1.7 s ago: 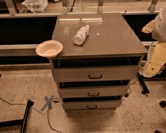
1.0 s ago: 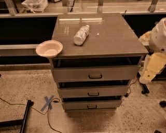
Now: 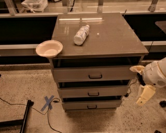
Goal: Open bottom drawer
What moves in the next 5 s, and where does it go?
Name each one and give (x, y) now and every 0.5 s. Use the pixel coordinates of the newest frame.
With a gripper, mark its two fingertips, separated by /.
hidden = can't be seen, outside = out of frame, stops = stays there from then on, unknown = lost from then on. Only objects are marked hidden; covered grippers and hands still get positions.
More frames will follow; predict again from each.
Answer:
white robot gripper with yellow fingers: (130, 69)/(138, 104) (127, 76)/(131, 110) (127, 80)/(130, 113) (127, 82)/(130, 115) (122, 84)/(127, 117) (114, 95)/(123, 125) (111, 98)/(121, 126) (108, 98)/(117, 125) (106, 99)/(113, 124) (105, 100)/(111, 124) (105, 101)/(108, 124)

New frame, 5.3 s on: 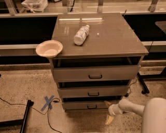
gray drawer with black handle: (92, 104) (92, 104) (92, 104) (92, 104) (92, 104) (92, 104) (92, 105) (92, 107) (92, 109) (92, 112) (93, 113)
white robot gripper with yellow fingers: (104, 101)/(106, 124) (104, 101)/(106, 124) (102, 100)/(106, 123) (103, 99)/(106, 120) (104, 97)/(106, 117) (103, 100)/(105, 115) (103, 101)/(105, 116) (102, 106)/(105, 121) (100, 111)/(106, 127) (100, 116)/(107, 132) (100, 118)/(110, 132)

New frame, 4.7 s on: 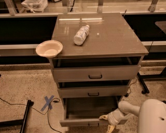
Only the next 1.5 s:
white robot gripper with yellow fingers: (99, 118)/(107, 132) (101, 118)/(111, 132) (102, 115)/(113, 132) (103, 111)/(114, 132)

